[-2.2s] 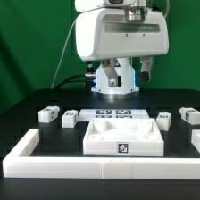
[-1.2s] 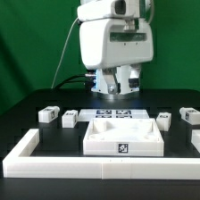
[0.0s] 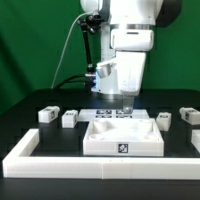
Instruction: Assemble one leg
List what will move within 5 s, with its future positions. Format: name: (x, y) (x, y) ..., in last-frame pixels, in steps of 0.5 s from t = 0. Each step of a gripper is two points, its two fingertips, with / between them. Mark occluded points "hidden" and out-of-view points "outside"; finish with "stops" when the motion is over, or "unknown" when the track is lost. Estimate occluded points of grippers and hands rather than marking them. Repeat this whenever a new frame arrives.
white square tabletop: (123, 137) (123, 137) (123, 137) (123, 137) (123, 137) (123, 137) (121, 140) (121, 140) (138, 143) (148, 145) (158, 146)
gripper: (127, 112)/(127, 105) (126, 113)/(127, 106) (124, 116)/(126, 108) (123, 118)/(125, 109) (122, 130)/(122, 120) (121, 132)/(122, 123) (122, 128)/(122, 127) (122, 128)/(122, 127) (133, 131)/(133, 130) (149, 133)/(149, 132) (151, 134)/(150, 133)

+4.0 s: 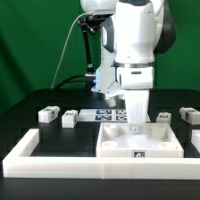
white square tabletop: (138, 143) (148, 145) (158, 146) (160, 147) (161, 147) stops
gripper: (133, 131)/(133, 130) (149, 133)/(149, 132) (151, 134)/(150, 133) (155, 136)/(154, 135) (156, 139)/(153, 133) (156, 141)/(153, 131) (157, 130)/(154, 121) (157, 120)/(157, 112) (154, 118)/(170, 112) (175, 114)/outside (175, 115)/(198, 111)

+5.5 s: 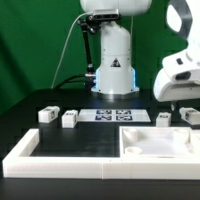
white table leg with tags: (191, 115) (191, 115) (191, 115) (191, 115) (191, 115) (189, 113) (189, 107) (190, 102) (175, 98) (174, 96) (178, 95)
gripper: (179, 109)/outside (178, 109)/outside (179, 113)/outside (177, 117)/(198, 115) (182, 117)/(196, 116) (184, 117)/(194, 116) (183, 110)/(193, 108) (184, 103)/(194, 102) (174, 103)/(185, 102) (165, 93)/(177, 92) (174, 93)/(186, 91)

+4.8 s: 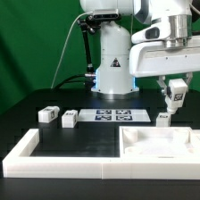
white table leg with tags: (176, 95) (181, 95) (189, 95) (192, 101) (197, 106) (198, 117) (198, 127) (198, 131) (198, 134) (198, 135) (197, 135)
gripper: (169, 94)/(181, 93) (174, 93)/(186, 92) (182, 94)/(195, 93) (188, 99)/outside (187, 100)/outside (192, 115)/outside (191, 124)/outside (188, 127)/outside (192, 132)/outside (184, 133)/outside (183, 133)/outside

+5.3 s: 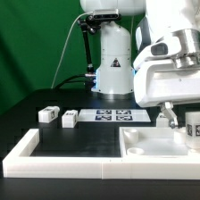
gripper: (181, 128)/outside (184, 125)/outside (182, 127)/outside (187, 129)/outside (190, 128)/outside (187, 128)/outside (186, 127)/outside (185, 127)/outside (179, 126)/outside (181, 128)/outside (183, 130)/outside

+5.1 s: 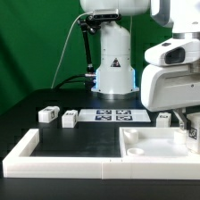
gripper: (186, 130)/outside (190, 129)/outside (188, 128)/outside (189, 127)/outside (192, 127)/(198, 131) (186, 124)/outside (182, 125)/outside (182, 128)/outside (189, 127)/outside (190, 127)/outside (189, 127)/outside

